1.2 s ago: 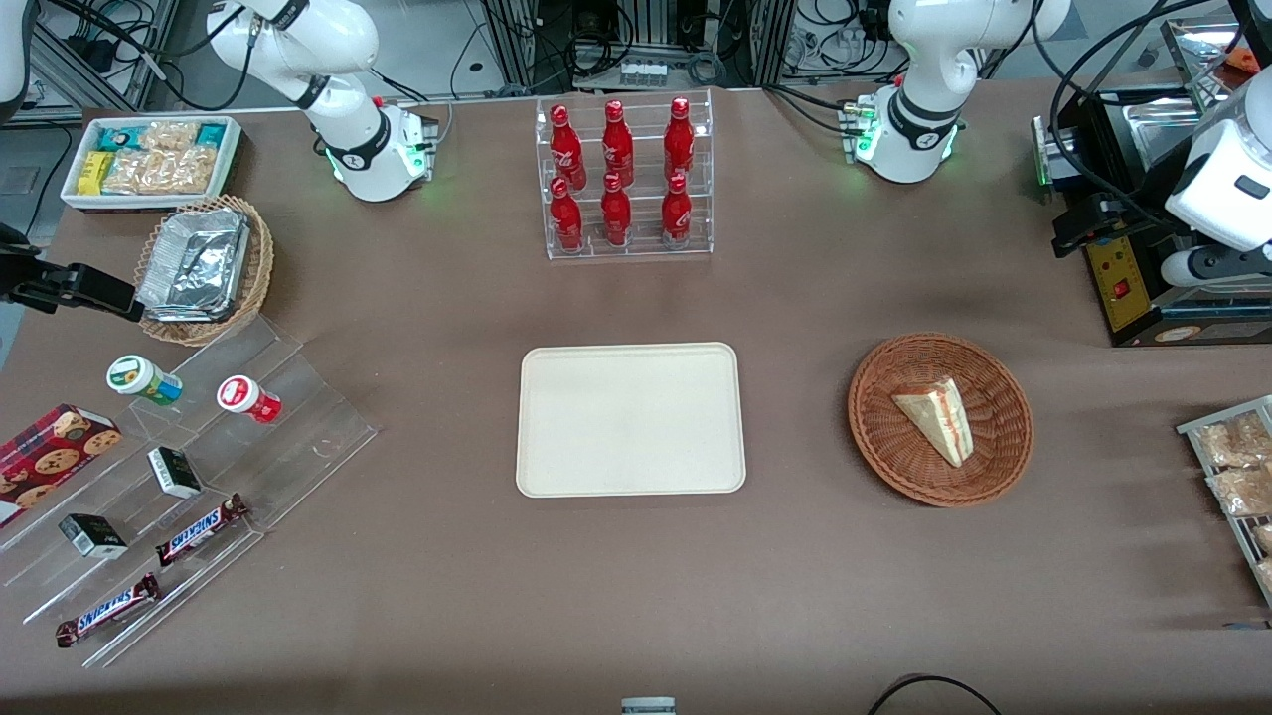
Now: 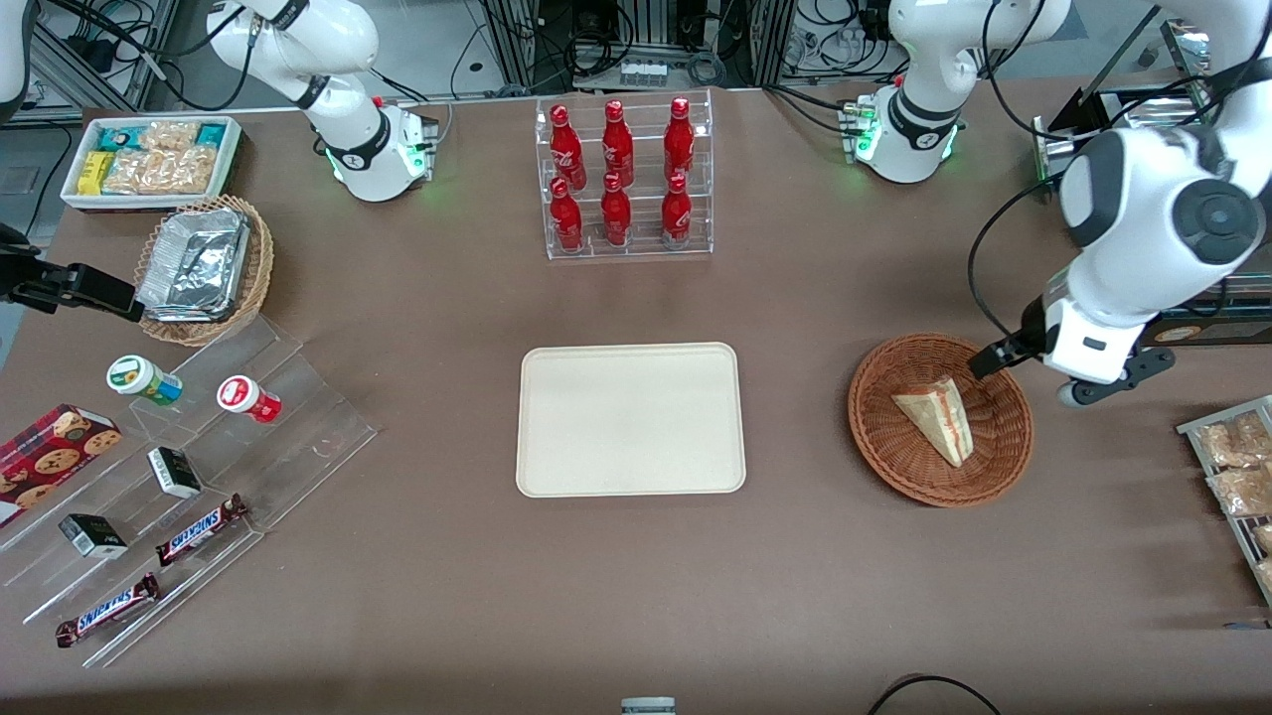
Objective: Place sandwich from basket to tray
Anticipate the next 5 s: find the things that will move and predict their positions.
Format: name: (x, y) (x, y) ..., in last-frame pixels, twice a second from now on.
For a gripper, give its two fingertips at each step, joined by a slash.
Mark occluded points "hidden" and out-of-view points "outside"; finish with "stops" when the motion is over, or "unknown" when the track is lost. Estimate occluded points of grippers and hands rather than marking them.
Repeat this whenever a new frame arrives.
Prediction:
triangular sandwich: (938, 419) (938, 419) (938, 419) (938, 419) (937, 419) (851, 418) (765, 416) (684, 416) (676, 420) stops
gripper: (980, 372)/(1036, 346) (929, 398)/(975, 369) (916, 405)/(963, 379) (927, 400)/(946, 389) (936, 395)/(944, 391) (875, 376)/(883, 373) (756, 351)/(765, 350) (681, 372)/(690, 371) (674, 387)/(682, 387) (673, 392)/(681, 393) (659, 393)/(693, 394)

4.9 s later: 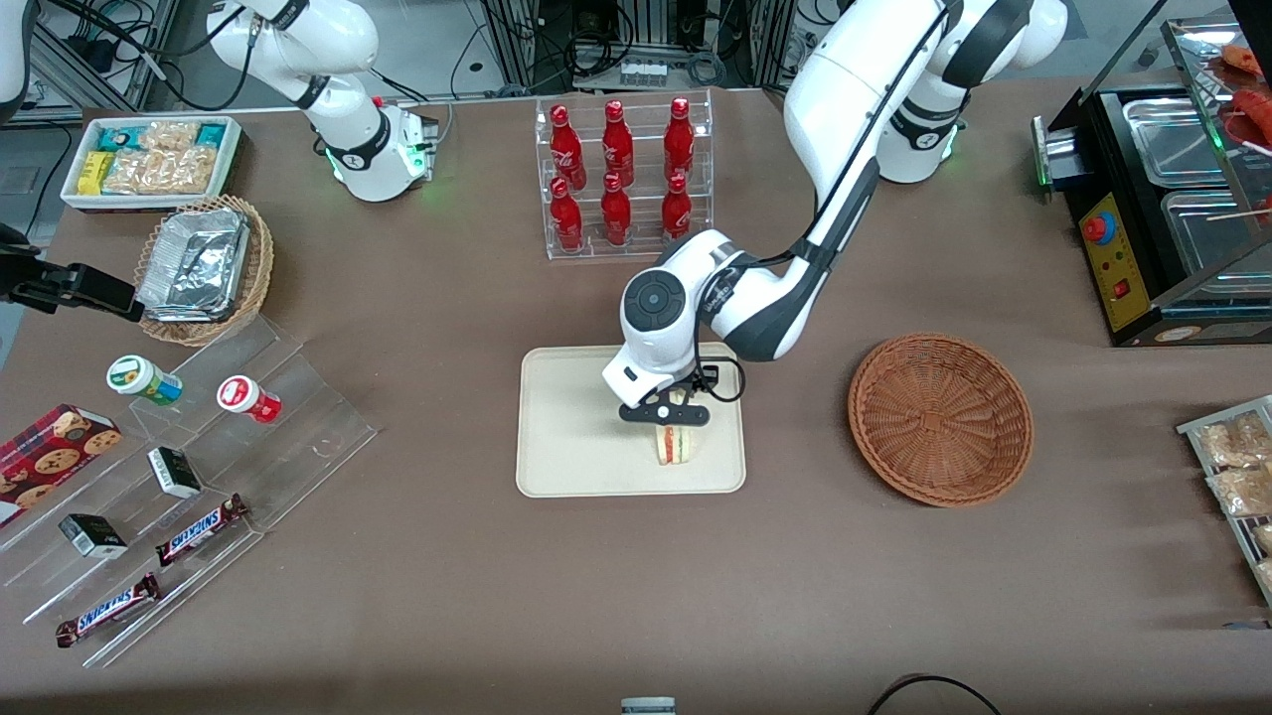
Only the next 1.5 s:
gripper: (663, 392)/(691, 393) (646, 393)/(701, 394) (720, 411)/(782, 405) (834, 428)/(900, 424)

